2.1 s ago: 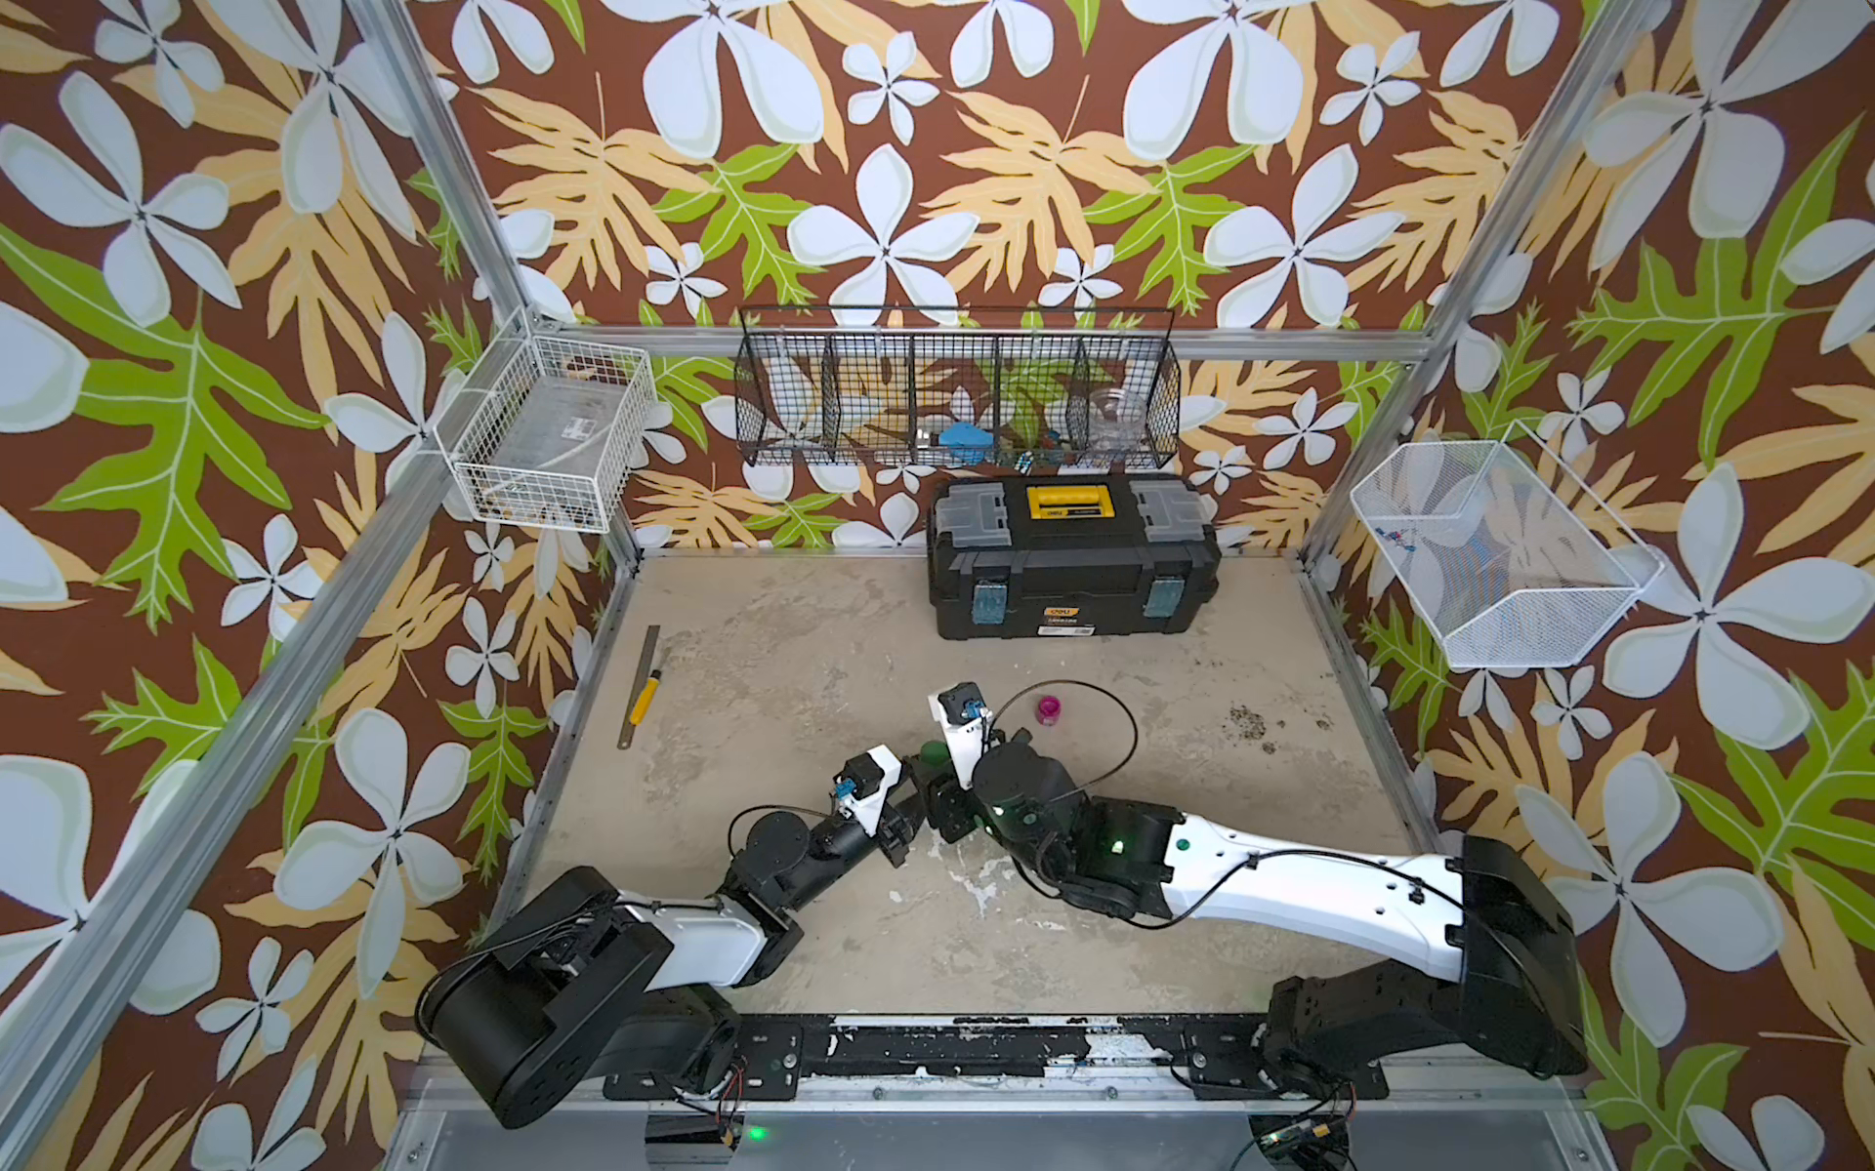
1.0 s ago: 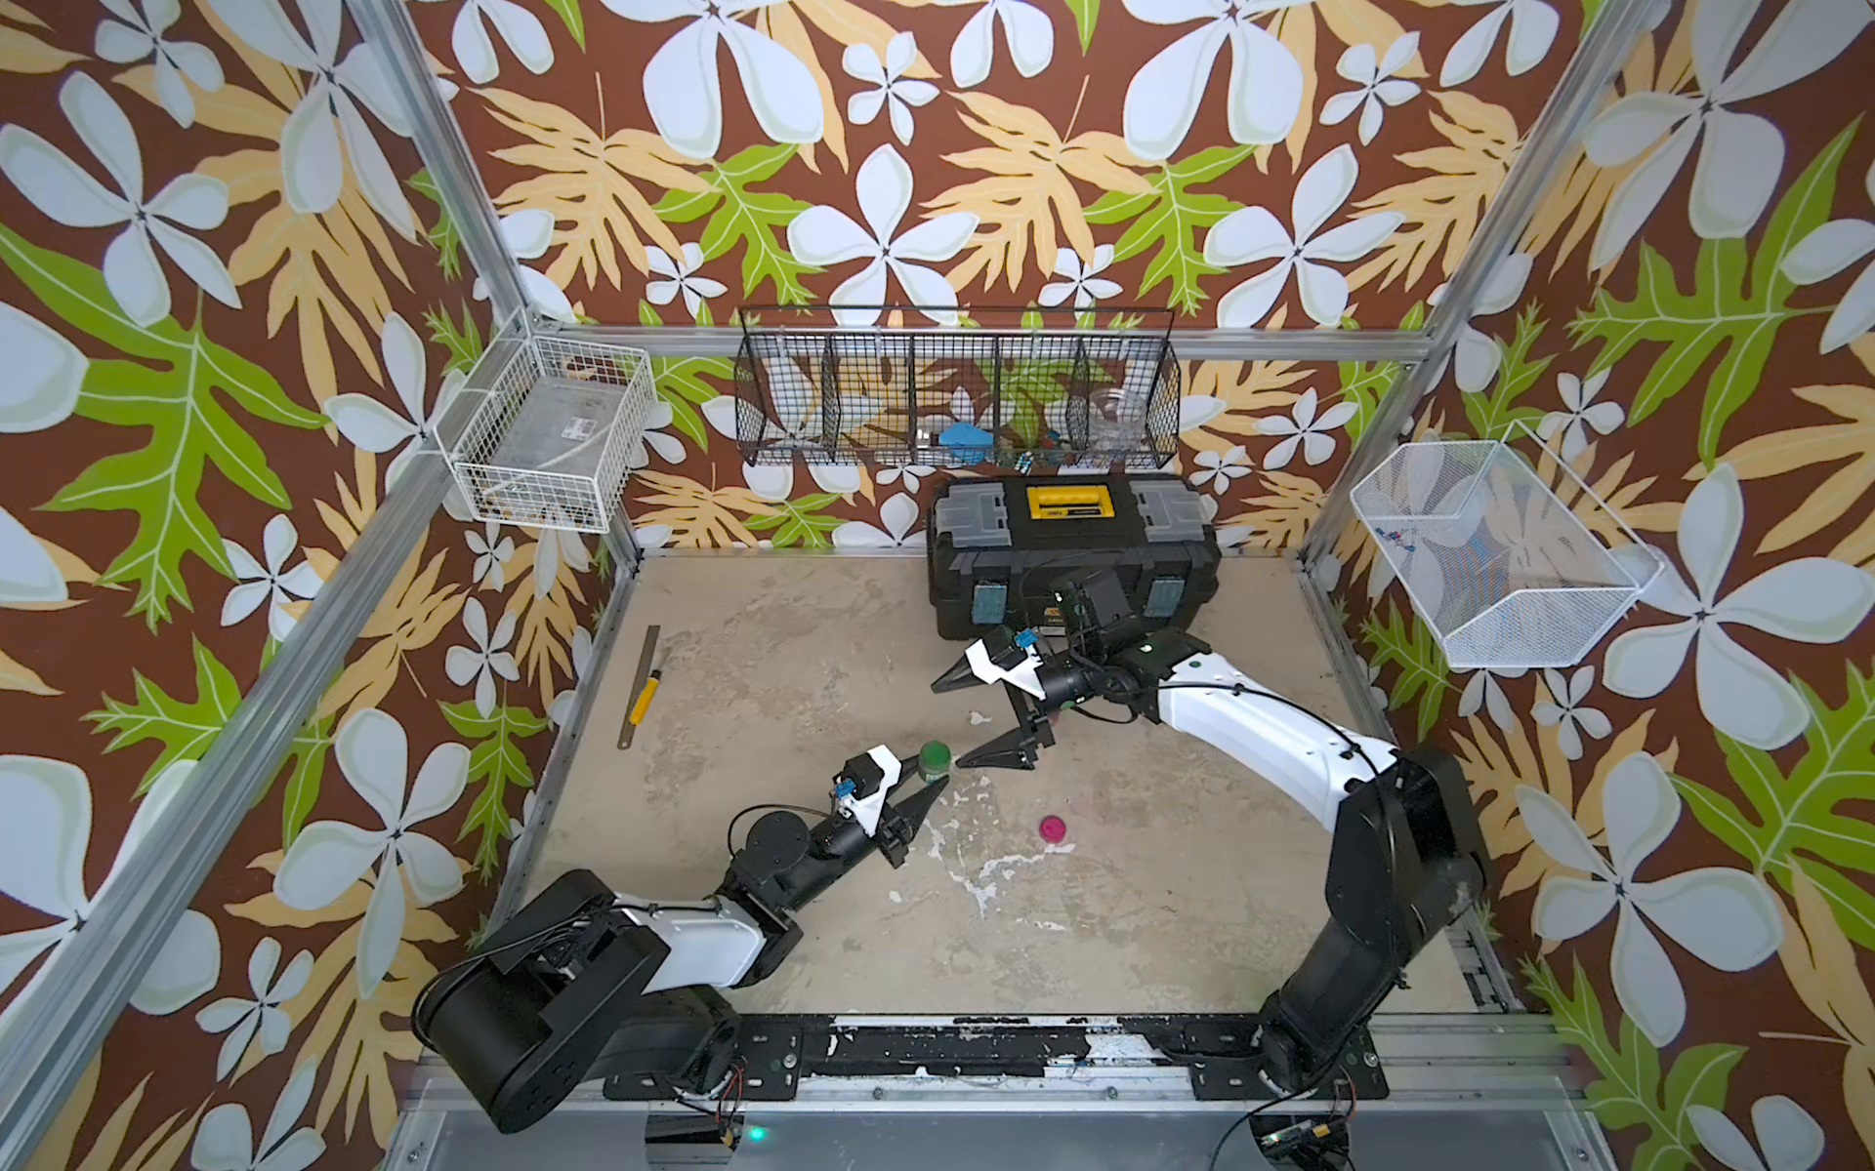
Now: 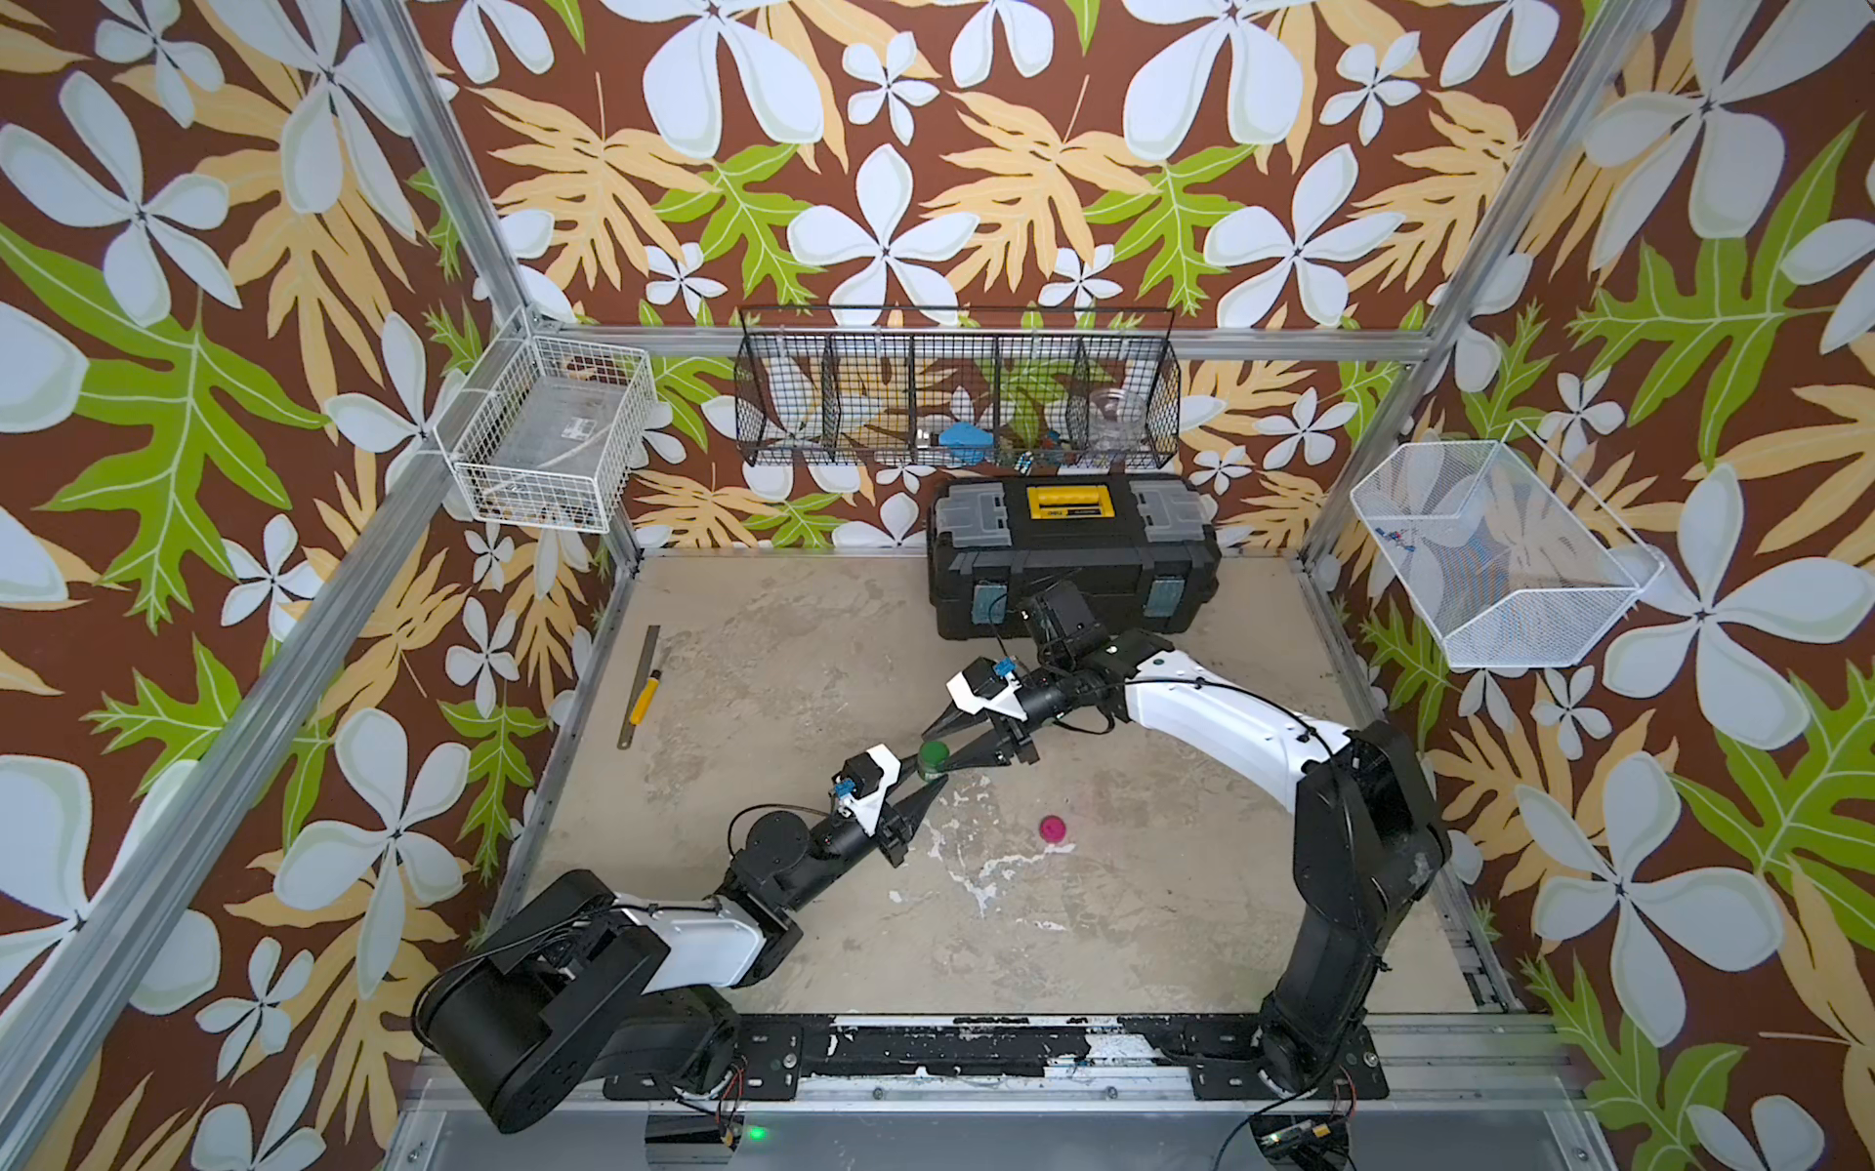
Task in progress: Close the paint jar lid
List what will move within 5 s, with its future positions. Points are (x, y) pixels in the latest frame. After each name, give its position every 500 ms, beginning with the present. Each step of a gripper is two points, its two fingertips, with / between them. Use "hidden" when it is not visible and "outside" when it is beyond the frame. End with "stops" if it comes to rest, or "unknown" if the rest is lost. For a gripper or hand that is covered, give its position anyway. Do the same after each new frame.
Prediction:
robot's right gripper: (937, 768)/(924, 740) (933, 770)/(924, 746) (916, 763)/(919, 739) (919, 765)/(937, 746) (911, 758)/(940, 740) (935, 738)/(988, 688) (957, 716)/(981, 643) (943, 754)/(938, 687) (939, 774)/(927, 719) (929, 771)/(920, 734) (929, 770)/(929, 747)

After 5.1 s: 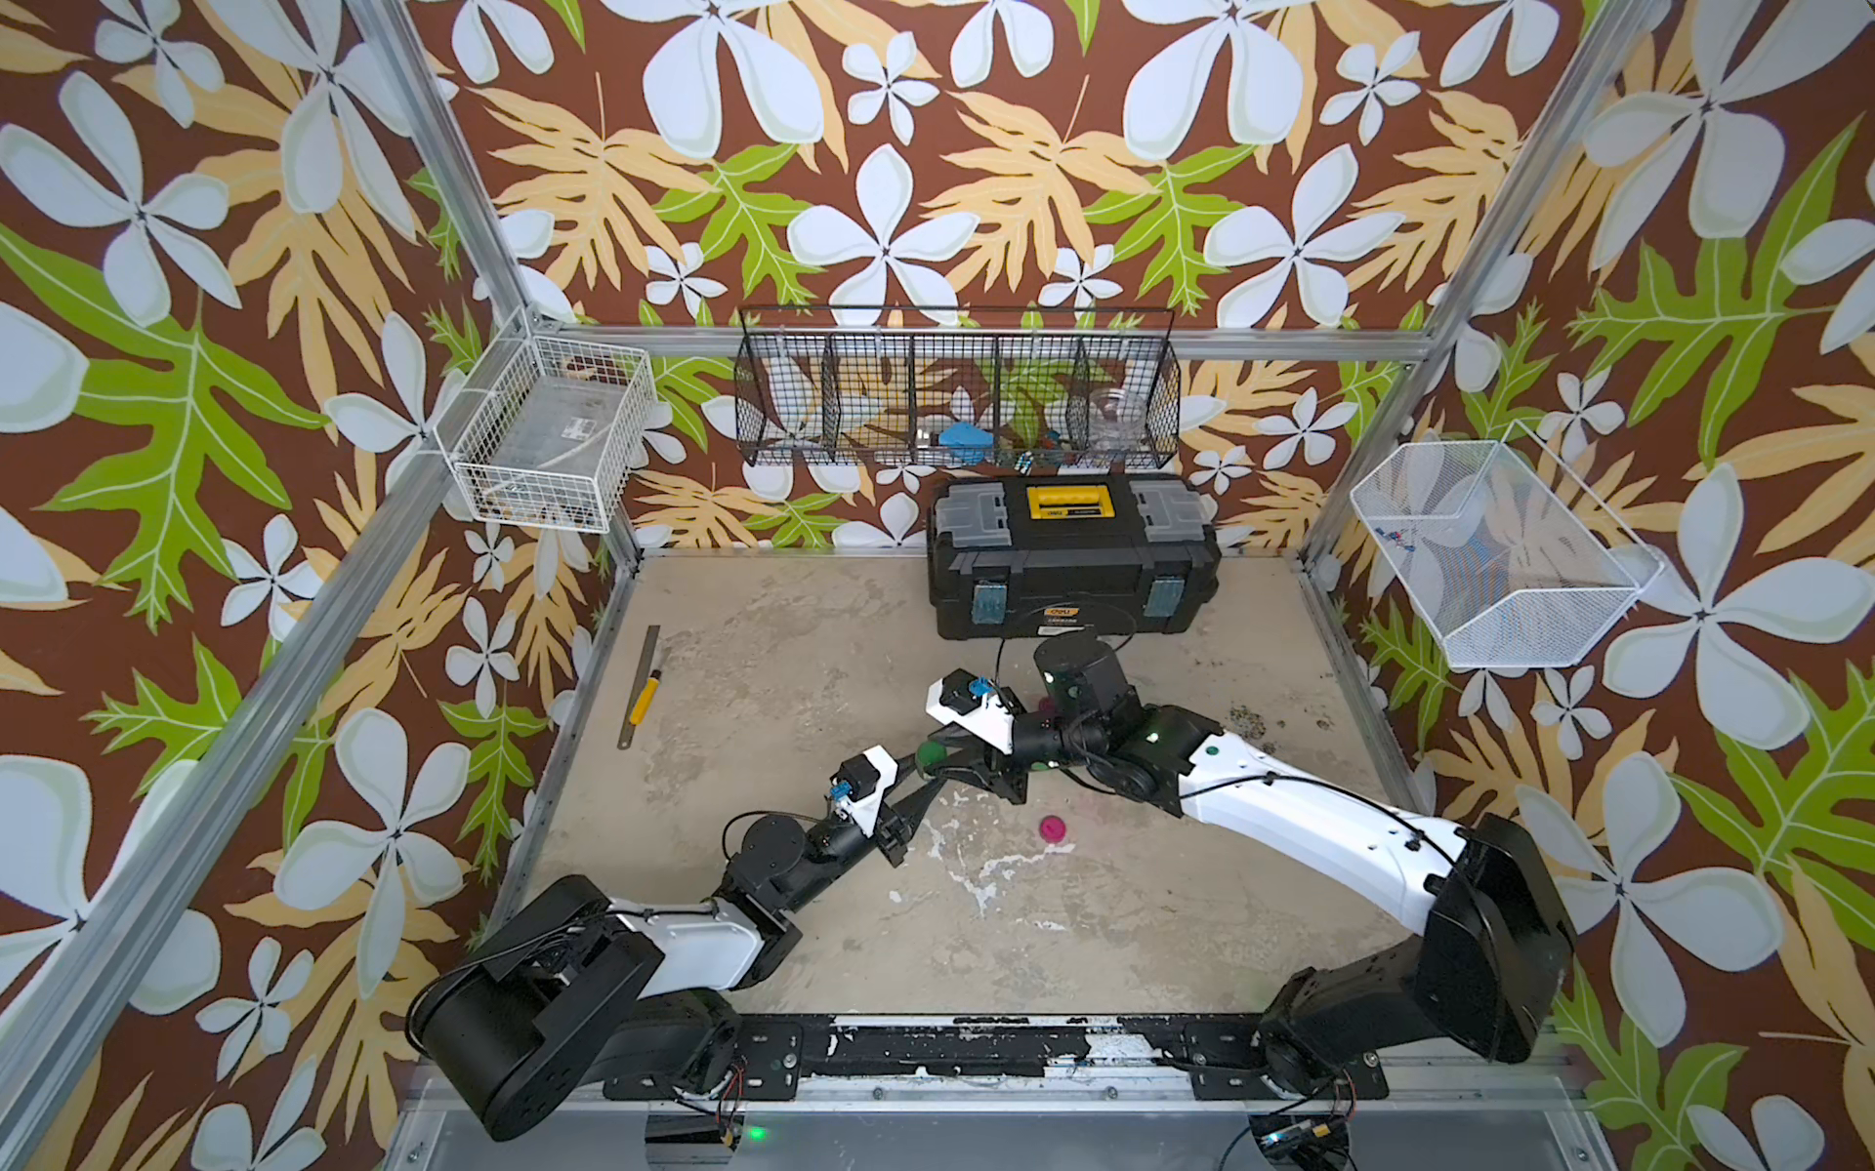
robot's right gripper: (926, 768)/(930, 745) (918, 764)/(936, 746) (902, 759)/(945, 721) (940, 768)/(954, 697) (930, 784)/(921, 728) (929, 773)/(924, 745) (931, 772)/(931, 748) (915, 768)/(931, 748) (902, 757)/(941, 722) (944, 776)/(956, 712) (931, 775)/(918, 724)

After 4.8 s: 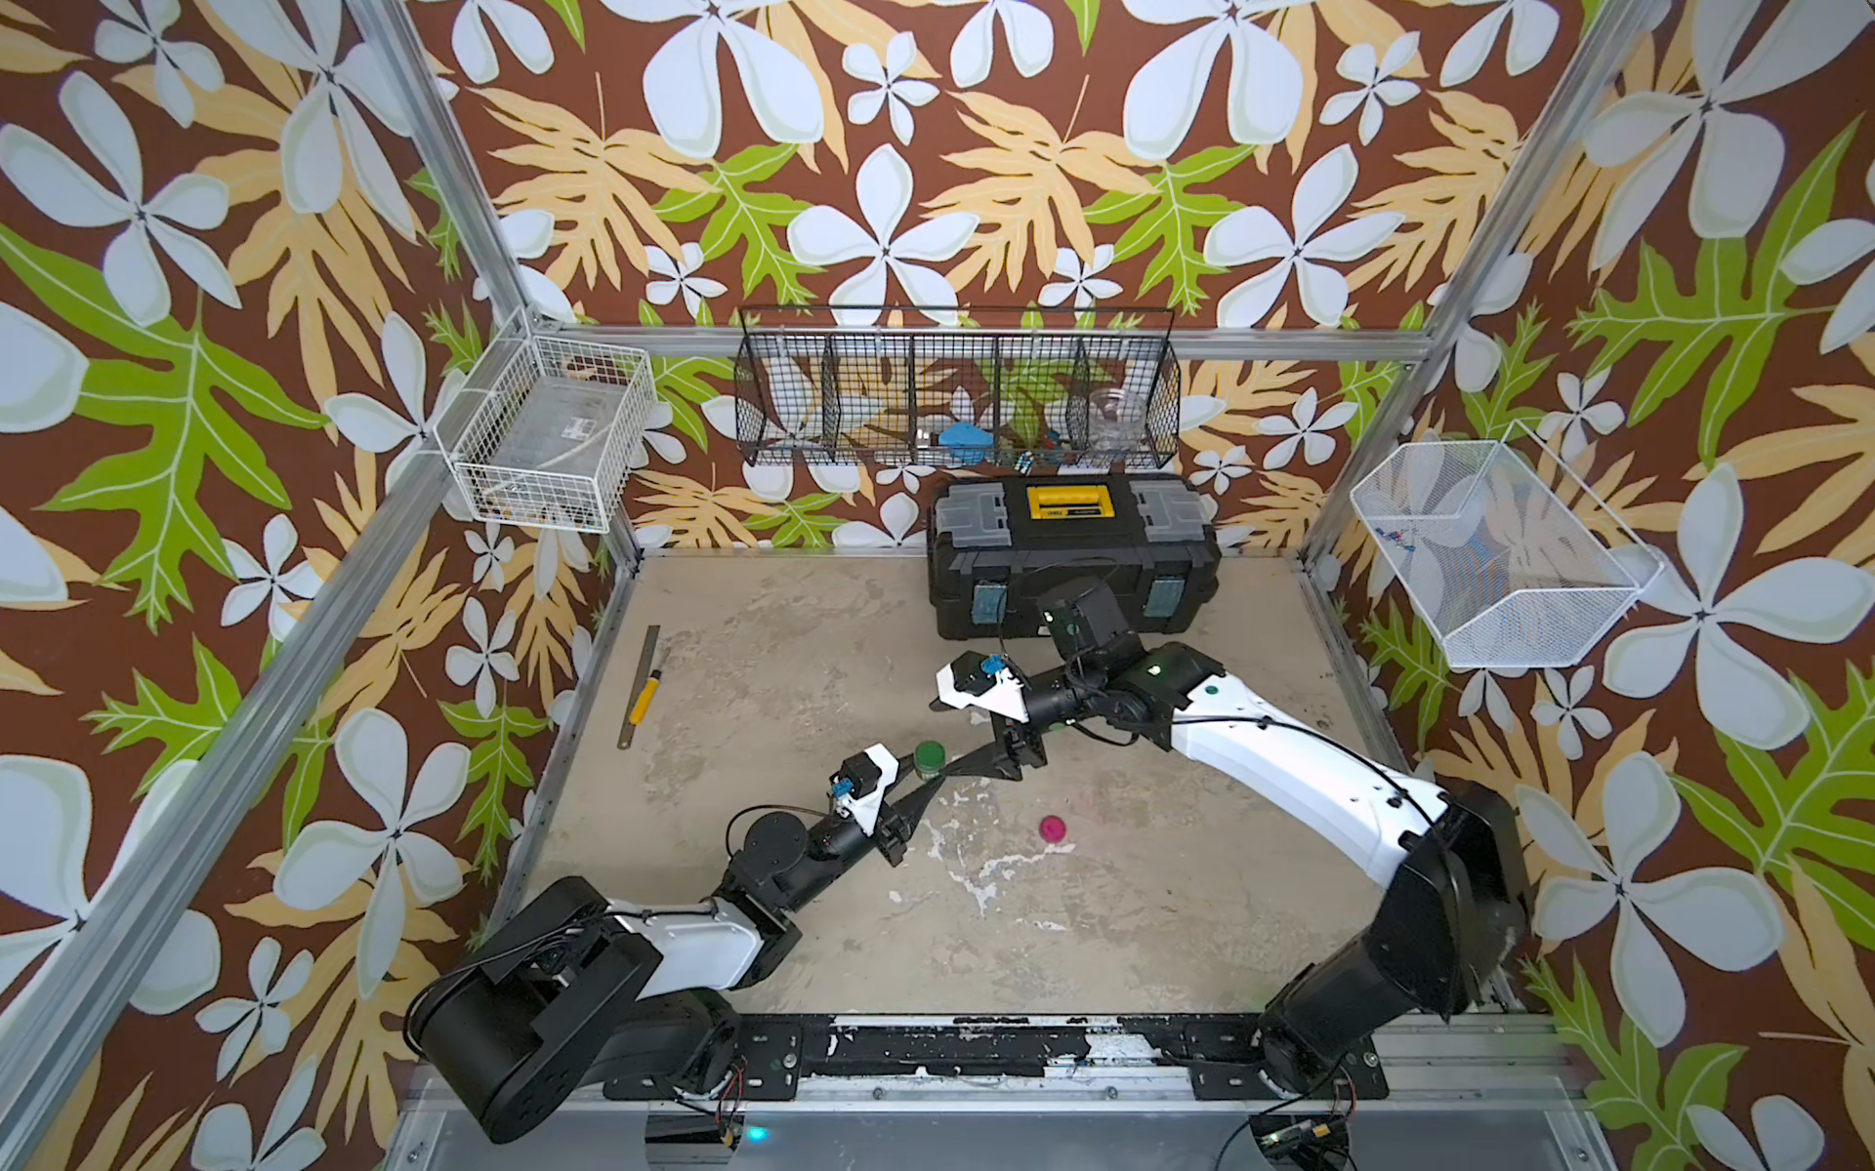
green paint jar with lid: (929, 758) (929, 758) (931, 758) (925, 755) (923, 755) (929, 741) (970, 703) (953, 712) stops
robot's left gripper: (925, 755)/(943, 775) (924, 755)/(943, 774) (926, 755)/(944, 775) (924, 753)/(942, 773) (921, 752)/(940, 771) (913, 743)/(949, 780) (887, 730)/(948, 785) stops
robot's right gripper: (940, 773)/(932, 712) (933, 781)/(921, 743) (931, 772)/(926, 749) (917, 767)/(926, 744) (912, 761)/(931, 743) (917, 747)/(936, 729) (958, 705)/(977, 693) (941, 716)/(959, 707) (939, 715)/(958, 708) (931, 717)/(971, 700) (972, 618)/(1035, 593)

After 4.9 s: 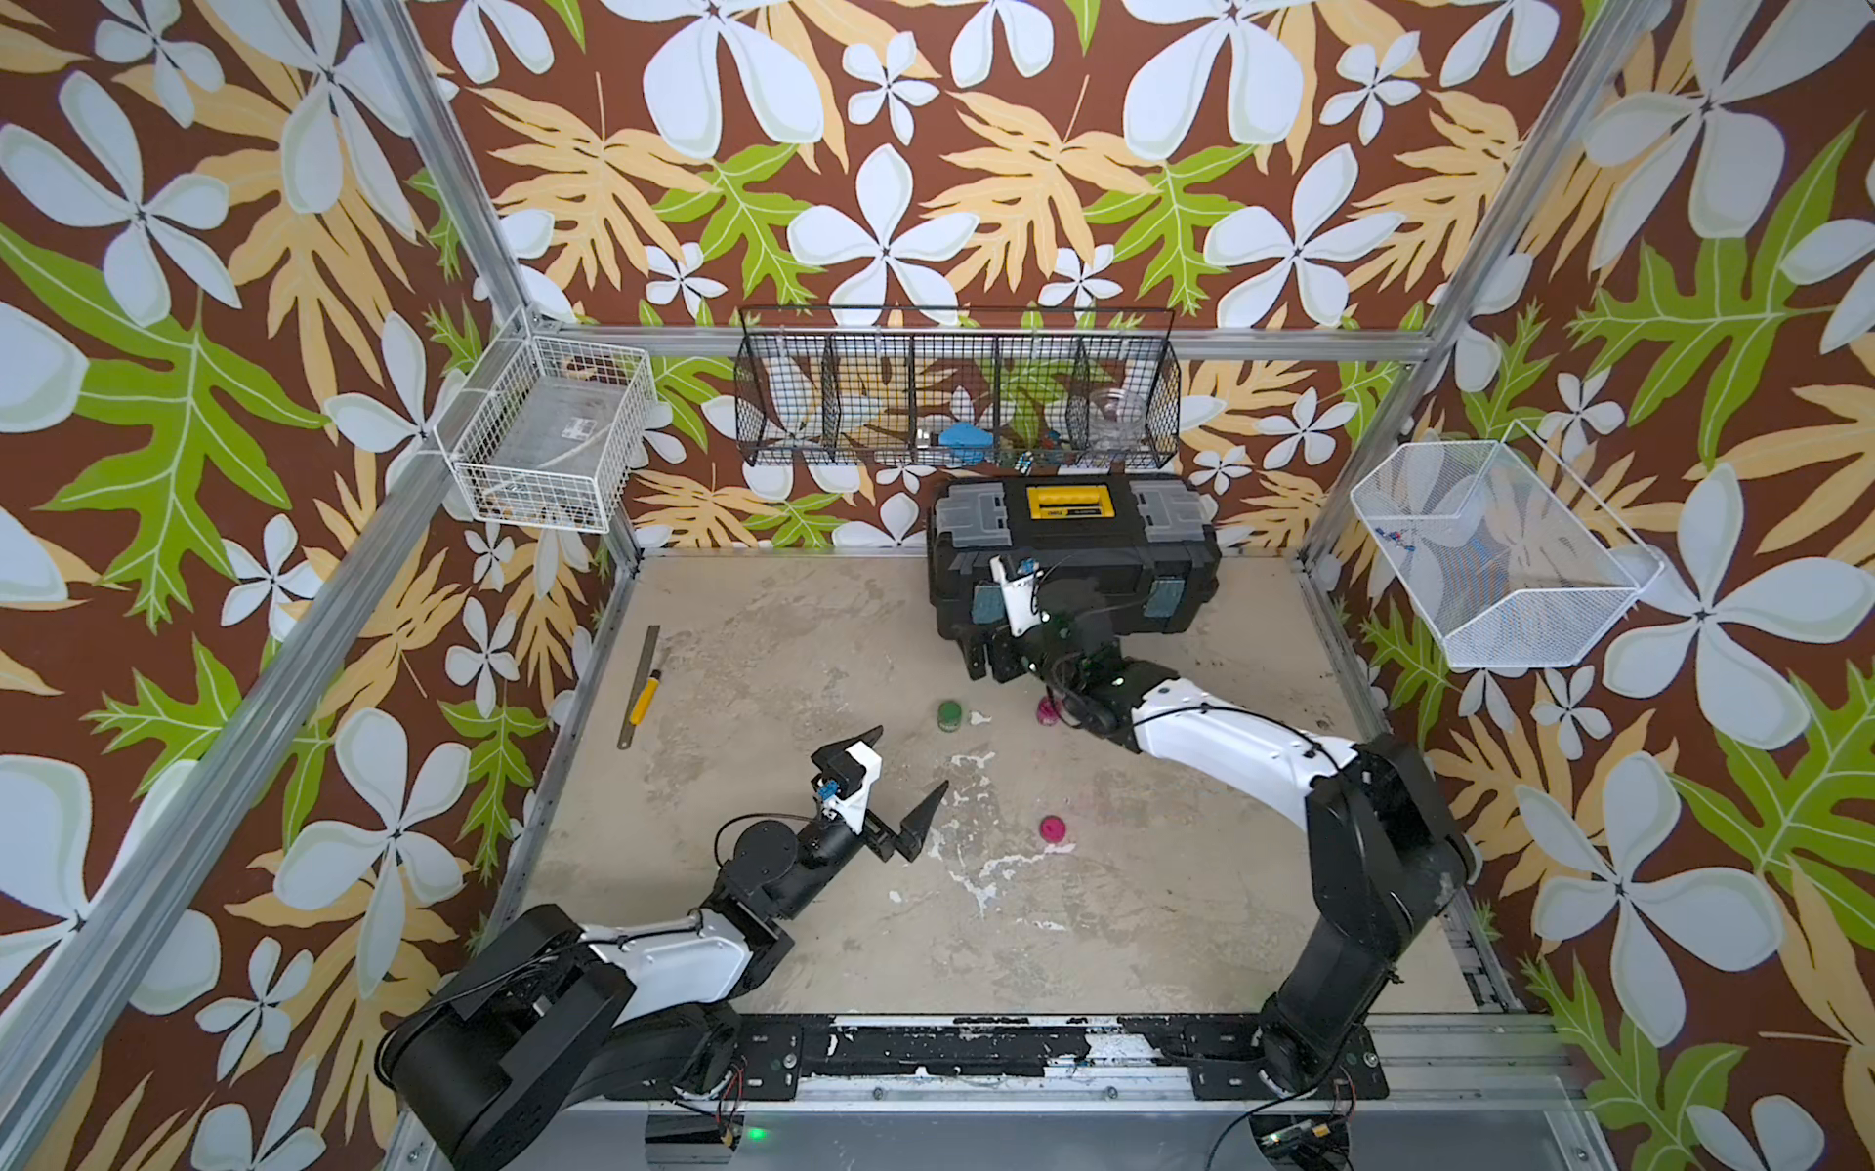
robot's left gripper: (884, 730)/(946, 783) (903, 741)/(958, 801) (906, 740)/(960, 801) (906, 739)/(960, 800) (906, 740)/(960, 800) (906, 739)/(960, 799) (906, 739)/(960, 798) (906, 739)/(961, 799) (923, 750)/(973, 812) (918, 747)/(966, 801) (918, 748)/(955, 787)
robot's right gripper: (955, 631)/(1018, 607) (1026, 679)/(1075, 653) (1032, 710)/(1068, 690) (1035, 714)/(1062, 700) (1040, 718)/(1060, 707) (1039, 716)/(1060, 705) (1039, 714)/(1058, 705) (1042, 704)/(1059, 696) (1007, 707)/(1023, 695) (950, 752)/(966, 734) (936, 771)/(952, 753)

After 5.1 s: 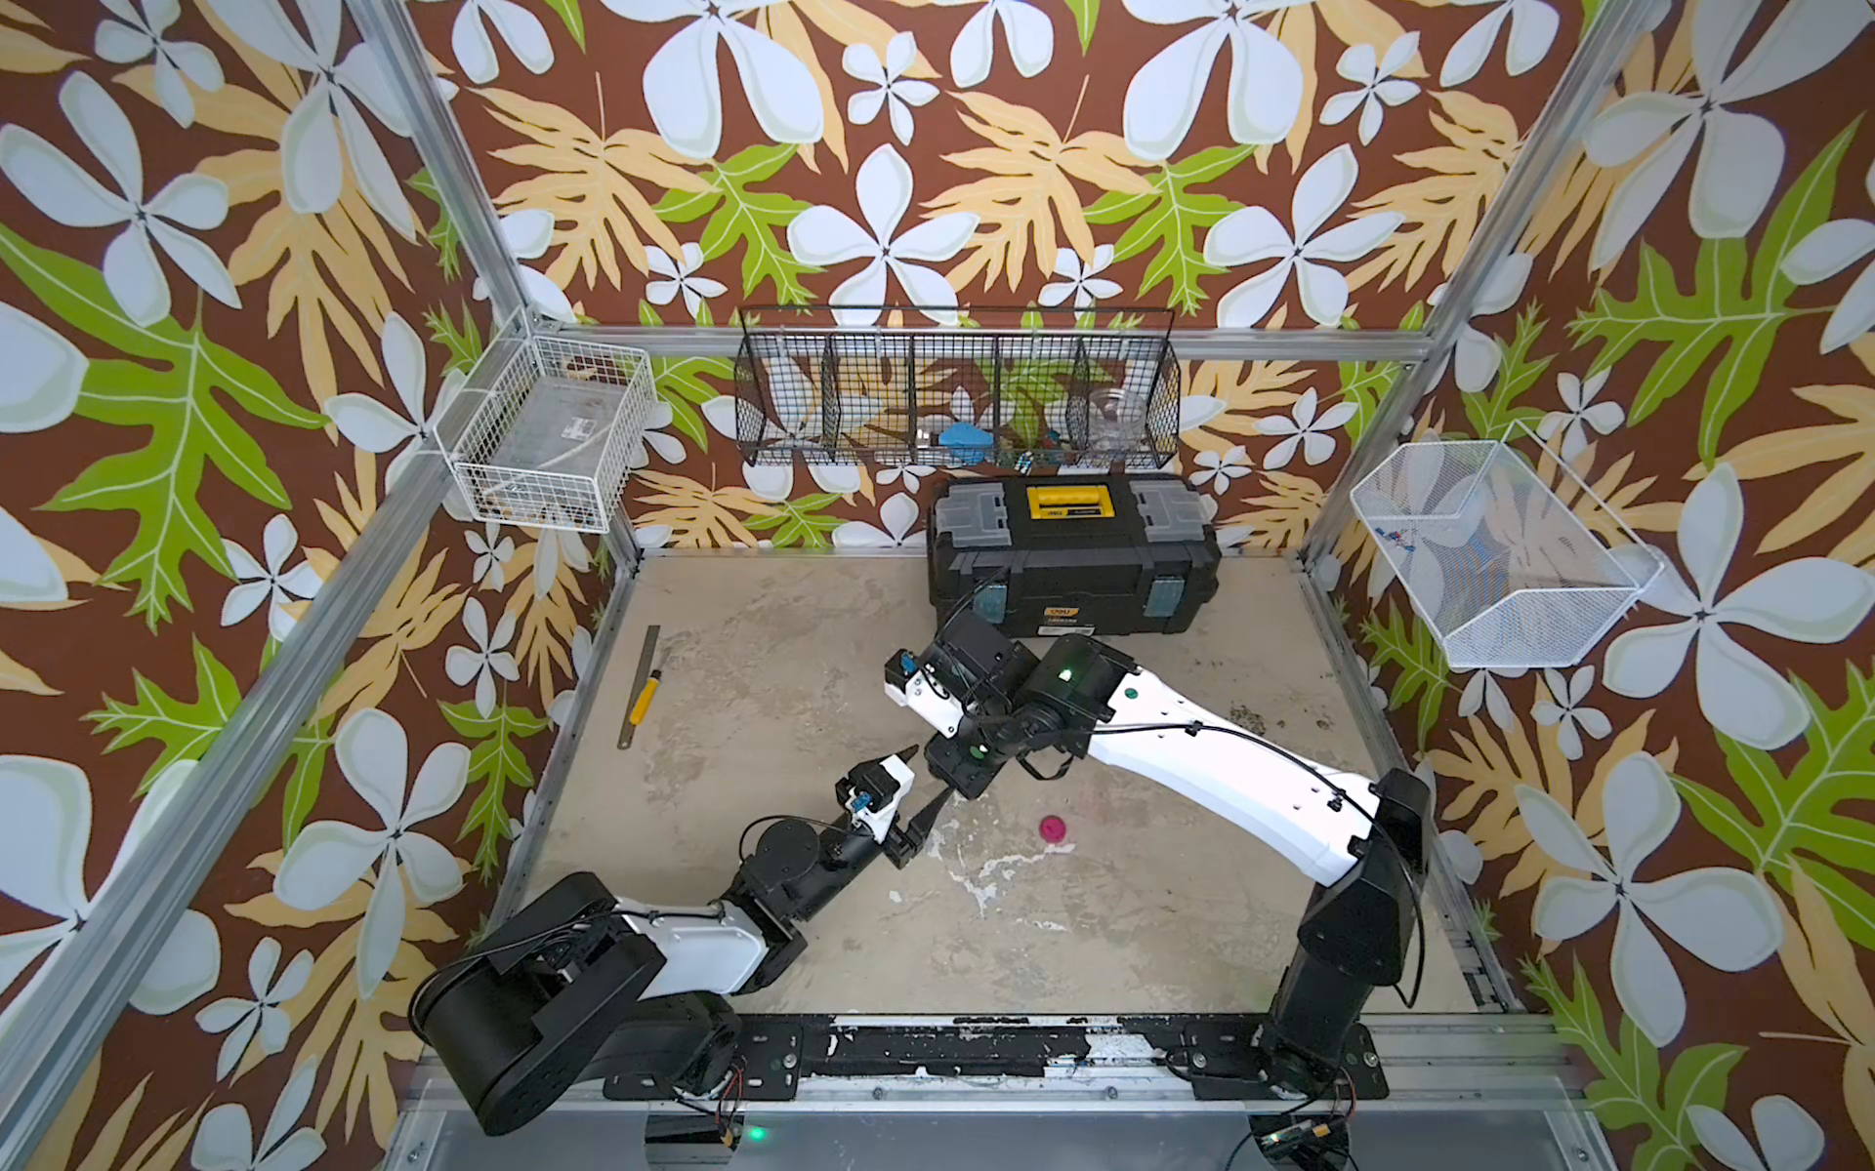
robot's right gripper: (936, 771)/(951, 753) (929, 775)/(944, 758) (923, 776)/(938, 758) (922, 776)/(938, 757) (912, 779)/(942, 743) (992, 726)/(1043, 693) (1035, 788)/(1086, 760) (1042, 830)/(1083, 806) (1043, 841)/(1076, 821) stops

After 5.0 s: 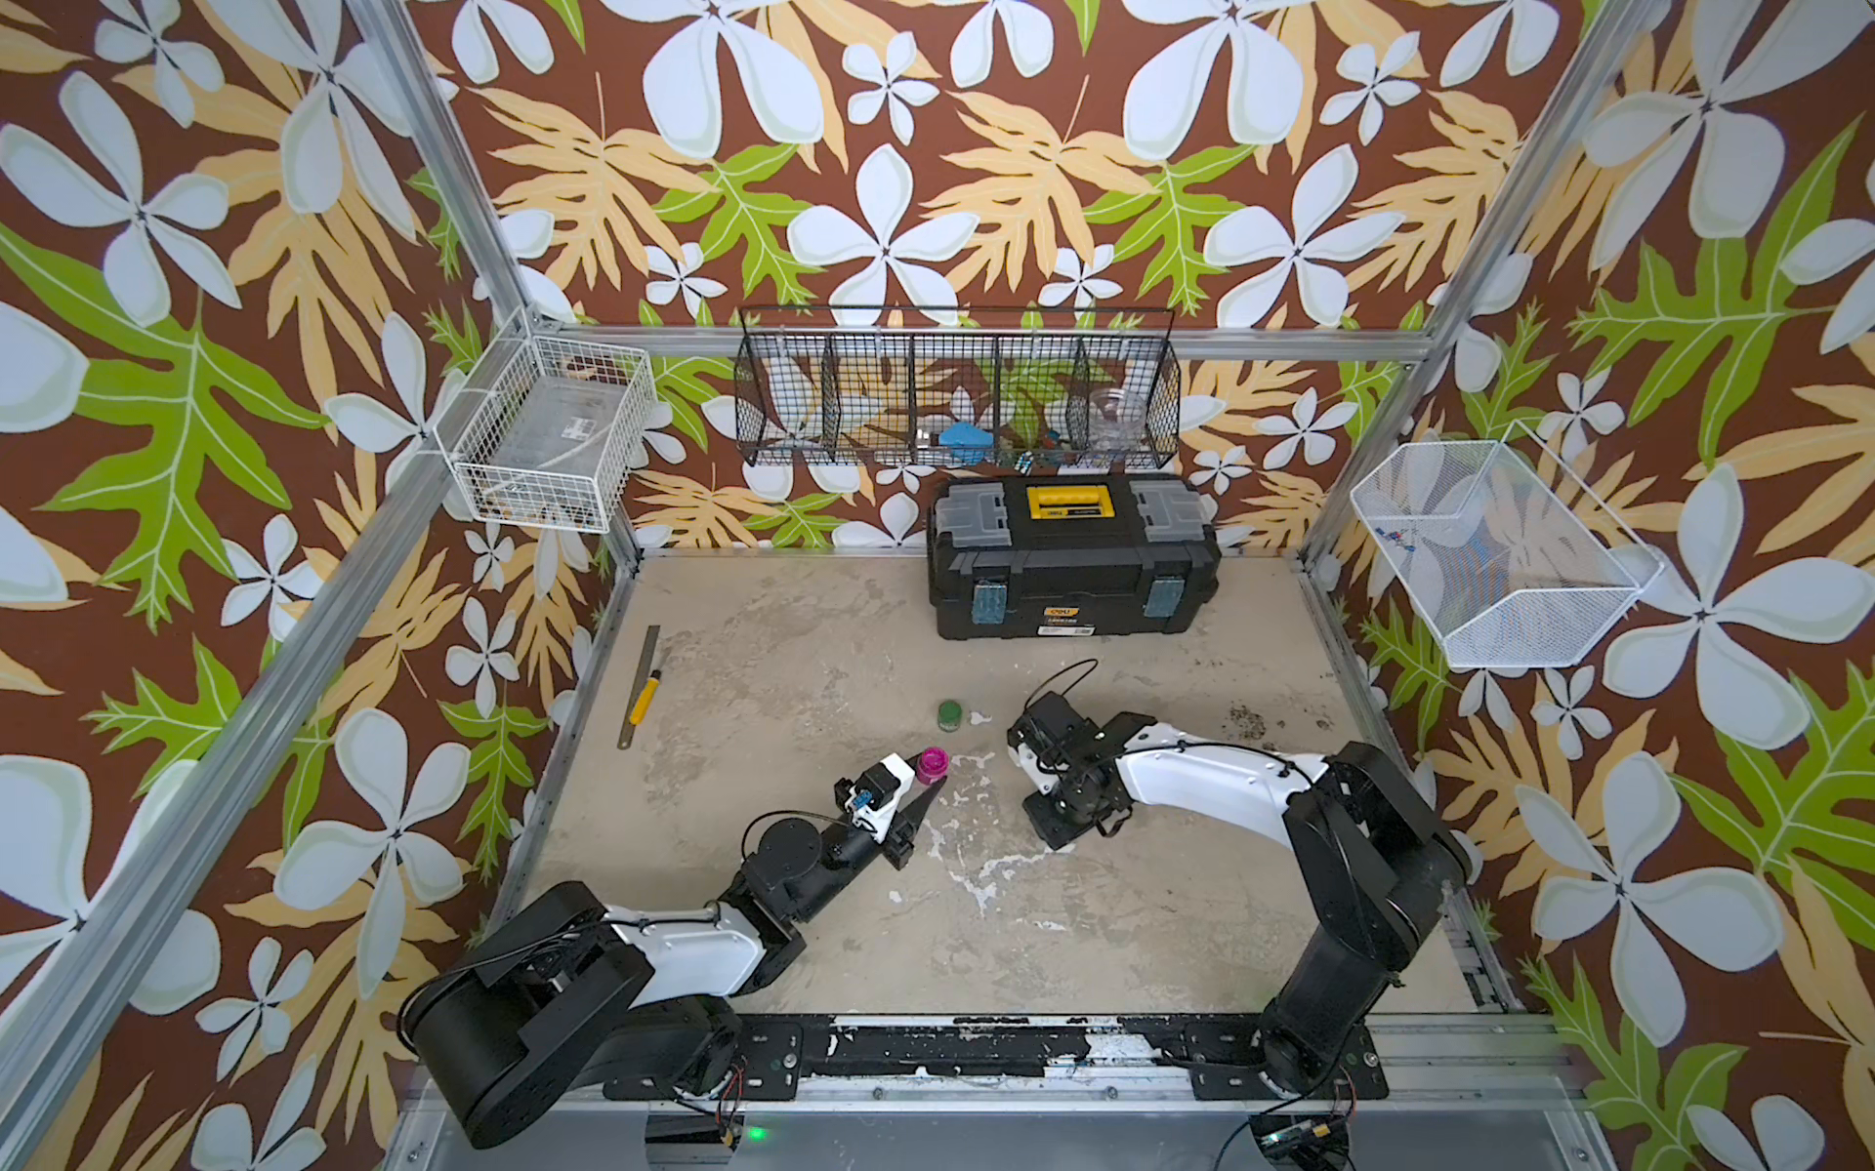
robot's right gripper: (1041, 834)/(1066, 818) (1044, 839)/(1068, 824) (1045, 829)/(1065, 817) (995, 763)/(1015, 748) (965, 765)/(983, 747) (953, 775)/(970, 756) (944, 773)/(961, 754) (942, 777)/(959, 758) (940, 782)/(959, 760) (938, 784)/(961, 758) (942, 762)/(980, 723)

